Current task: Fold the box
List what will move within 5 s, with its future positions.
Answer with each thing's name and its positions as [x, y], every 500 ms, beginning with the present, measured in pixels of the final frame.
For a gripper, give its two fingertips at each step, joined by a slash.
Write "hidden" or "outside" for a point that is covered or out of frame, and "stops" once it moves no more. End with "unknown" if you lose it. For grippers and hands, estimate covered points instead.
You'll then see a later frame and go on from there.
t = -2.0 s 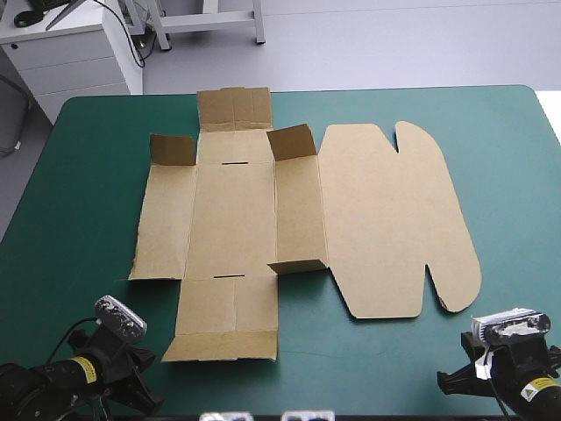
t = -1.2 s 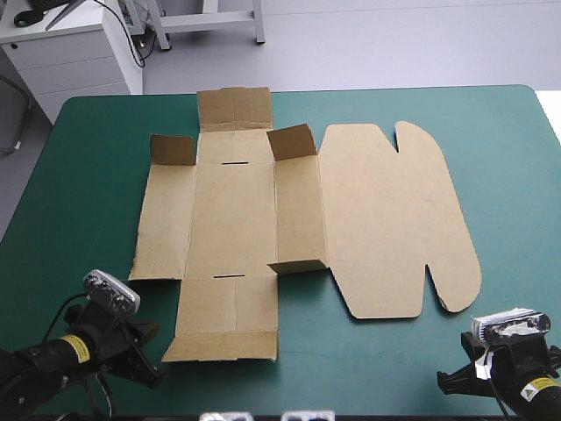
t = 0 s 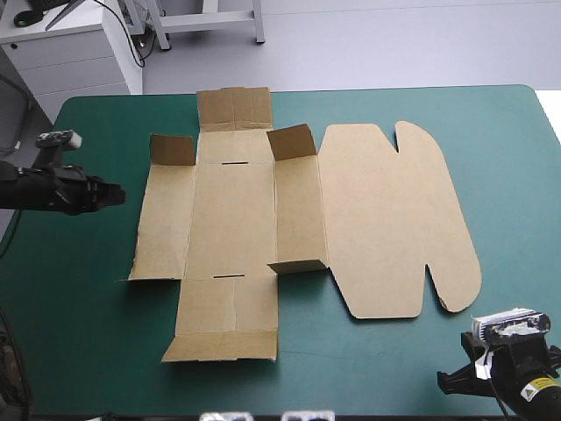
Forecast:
brown cardboard box: [303, 224] [303, 224] [303, 224] [305, 223] [312, 216] [331, 193] [345, 206] [324, 250] [324, 275] [311, 289] [310, 292]
left gripper: [124, 191]/[124, 200] [129, 228]/[128, 236] [148, 238]/[140, 248] [188, 236]/[172, 248] [186, 232]/[182, 235] [200, 186]/[197, 188] [228, 169]/[225, 164] [244, 180]/[242, 172] [255, 181]/[254, 173] [251, 186]/[251, 178] [251, 197]/[251, 189]
right gripper: [438, 378]/[462, 336] [438, 378]/[462, 336] [438, 378]/[462, 336] [438, 378]/[462, 336] [438, 378]/[462, 336] [438, 378]/[462, 336] [438, 378]/[462, 336] [438, 378]/[462, 336] [438, 378]/[462, 336] [438, 377]/[461, 336] [436, 364]/[456, 318]

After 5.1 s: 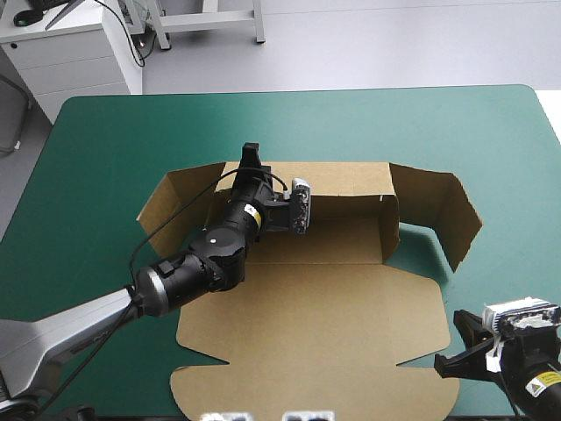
brown cardboard box: [310, 292] [307, 290] [306, 289] [304, 289] [298, 290] stops
right gripper: [436, 361]/[455, 315] [438, 271]/[457, 237] [422, 162]/[434, 152] [397, 139]/[401, 138] [392, 166]/[397, 165] [393, 194]/[396, 191] [392, 210]/[396, 206] [392, 216]/[396, 212] [387, 214]/[392, 209] [383, 212]/[388, 207] [395, 222]/[397, 208]

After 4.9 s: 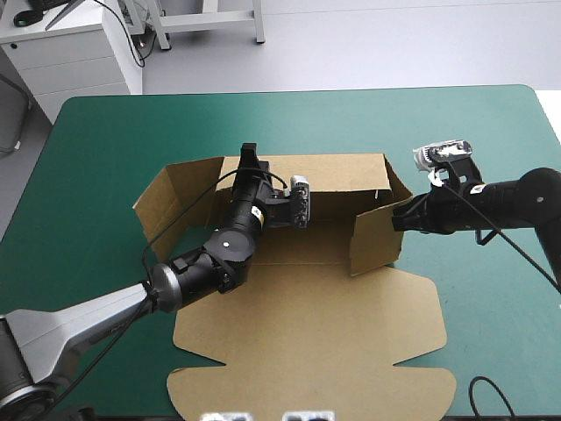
brown cardboard box: [294, 289] [295, 289] [297, 289] [297, 289] [295, 289] [294, 289] [290, 291] [287, 292] [283, 293] stops
right gripper: [393, 223]/[394, 210] [403, 220]/[406, 197] [416, 165]/[424, 139] [399, 137]/[403, 134] [391, 173]/[395, 170] [383, 208]/[387, 206] [383, 236]/[382, 222] [381, 254]/[376, 234] [378, 258]/[369, 238] [378, 263]/[369, 240] [381, 268]/[377, 240]

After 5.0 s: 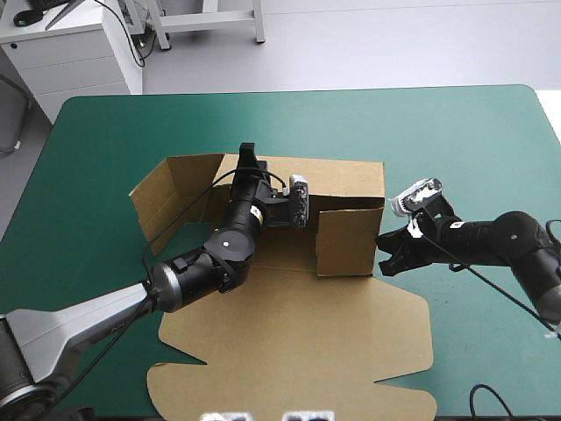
brown cardboard box: [281, 293] [284, 291] [280, 290] [280, 290] [280, 290] [279, 291] [278, 291] [277, 291] [278, 291] [277, 288] [287, 281]
left gripper: [248, 197]/[248, 189] [247, 197]/[247, 189] [237, 196]/[237, 188] stops
right gripper: [381, 268]/[377, 240] [396, 201]/[399, 154] [396, 135]/[411, 112] [377, 140]/[382, 138] [373, 161]/[379, 159] [377, 193]/[382, 184] [376, 248]/[376, 220] [374, 260]/[366, 230] [373, 262]/[356, 234] [347, 256]/[338, 224] [345, 242]/[346, 206]

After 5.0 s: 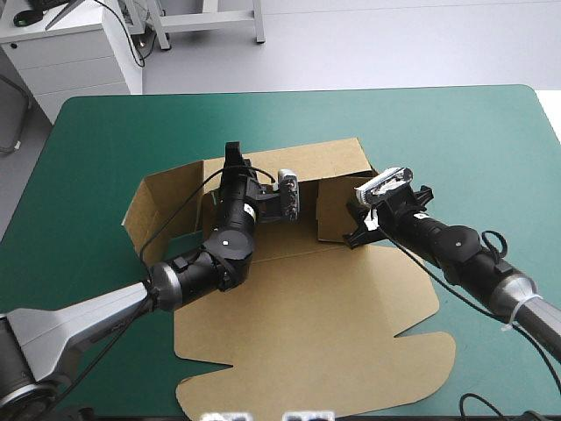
brown cardboard box: [288, 281] [288, 281] [288, 281] [282, 285] [285, 285] [285, 286] [297, 301] [306, 298] [314, 290] [316, 282] [312, 280]
left gripper: [235, 195]/[235, 187] [234, 195]/[234, 187] [235, 196]/[235, 186] [261, 218]/[262, 165] [253, 236]/[252, 181] [197, 196]/[171, 159] [135, 213]/[104, 173] [124, 228]/[90, 190] [124, 237]/[87, 203] stops
right gripper: [345, 240]/[347, 204] [347, 236]/[358, 203] [346, 234]/[359, 204] [342, 234]/[355, 203] [341, 234]/[354, 204] [342, 238]/[355, 206] [349, 252]/[356, 216] [355, 230]/[367, 208] [355, 199]/[375, 191] [342, 174]/[369, 173] [340, 177]/[366, 182]

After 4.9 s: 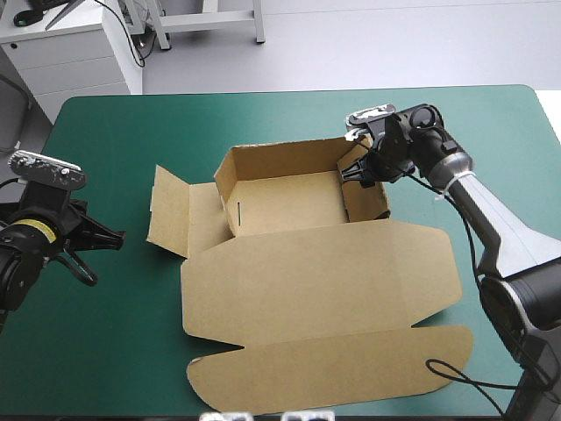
brown cardboard box: [313, 280] [311, 280] [309, 280] [313, 262] [325, 215] [339, 206] [339, 211] [336, 215] [345, 215] [355, 216] [361, 217]
left gripper: [124, 238]/[87, 203] [124, 236]/[87, 202] [125, 235]/[88, 200] [125, 233]/[88, 198] [125, 232]/[87, 197] [127, 216]/[88, 183] [136, 206]/[107, 185] [142, 195]/[136, 189] [184, 184]/[179, 183] [212, 169]/[209, 173] [236, 153]/[234, 156]
right gripper: [341, 176]/[366, 181] [338, 179]/[365, 186] [336, 181]/[364, 192] [349, 169]/[377, 180] [388, 134]/[412, 141] [411, 127]/[436, 130] [412, 130]/[436, 134] stops

